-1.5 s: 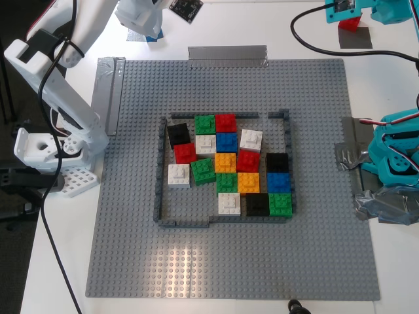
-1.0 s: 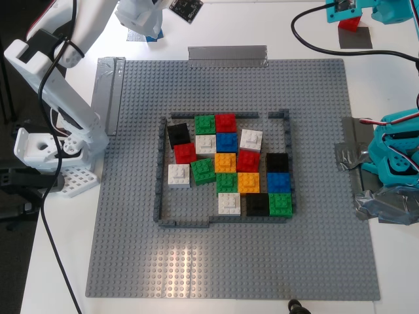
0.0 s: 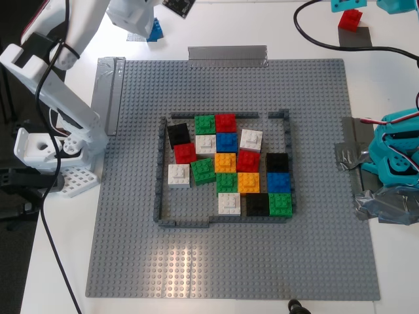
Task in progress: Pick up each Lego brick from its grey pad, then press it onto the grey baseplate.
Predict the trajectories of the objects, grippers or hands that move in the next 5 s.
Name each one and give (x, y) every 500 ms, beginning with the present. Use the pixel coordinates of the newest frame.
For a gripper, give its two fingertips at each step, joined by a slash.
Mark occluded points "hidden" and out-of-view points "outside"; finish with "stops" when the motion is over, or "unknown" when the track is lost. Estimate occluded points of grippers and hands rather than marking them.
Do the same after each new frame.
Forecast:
robot's left gripper: (377, 2)/(377, 2) outside outside outside outside (367, 9)/(357, 5) (362, 6)/(350, 2) (359, 14)/(348, 10) (358, 11)/(347, 7) (357, 16)/(346, 12) (356, 16)/(351, 14)
robot's right gripper: (150, 34)/(150, 34) (142, 37)/(142, 37) (144, 33)/(144, 33) (145, 26)/(144, 20) (148, 30)/(144, 16) (156, 28)/(153, 13) (157, 30)/(154, 15) (155, 32)/(152, 19) (155, 28)/(152, 15) (155, 26)/(152, 13) (154, 28)/(152, 18)

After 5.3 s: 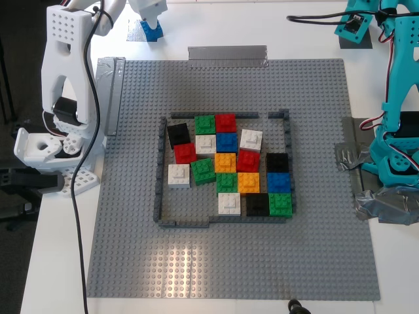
blue Lego brick: (152, 30) (148, 33) (148, 51) (150, 76) (163, 125) (176, 172) (193, 201) (206, 199) (209, 190) (208, 189) hidden
red Lego brick: hidden hidden hidden (282, 98) (271, 105) (260, 111) (256, 115) (255, 120) (254, 122) stops
robot's left gripper: (357, 15)/(352, 13) outside (310, 56)/(304, 54) (288, 95)/(282, 94) (274, 112)/(268, 111) (262, 107)/(256, 105) (260, 112)/(255, 110) (258, 116)/(253, 115) (257, 119)/(251, 118) (255, 121)/(249, 120) (255, 124)/(249, 122)
robot's right gripper: (152, 30)/(151, 24) (150, 31)/(149, 26) (153, 21)/(154, 16) (143, 77)/(148, 71) (149, 128)/(156, 126) (170, 173)/(177, 173) (187, 202)/(194, 202) (202, 200)/(209, 199) (201, 192)/(208, 191) (200, 188)/(207, 188) (202, 186)/(210, 186)

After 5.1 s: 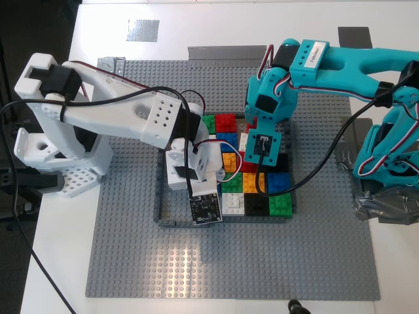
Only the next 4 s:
robot's left gripper: (257, 128)/(251, 126) (252, 126)/(246, 125) (252, 127)/(245, 125) (252, 127)/(240, 124) (247, 103)/(229, 96) (282, 54)/(272, 45) (349, 17)/(349, 17) (382, 33)/(382, 33) (379, 31)/(379, 31)
robot's right gripper: (203, 186)/(210, 185) (201, 187)/(215, 186) (198, 179)/(213, 179) (195, 147)/(196, 147) (164, 89)/(164, 89) (128, 59)/(128, 58) (140, 39)/(140, 39) (155, 39)/(155, 39) (158, 37)/(158, 37)

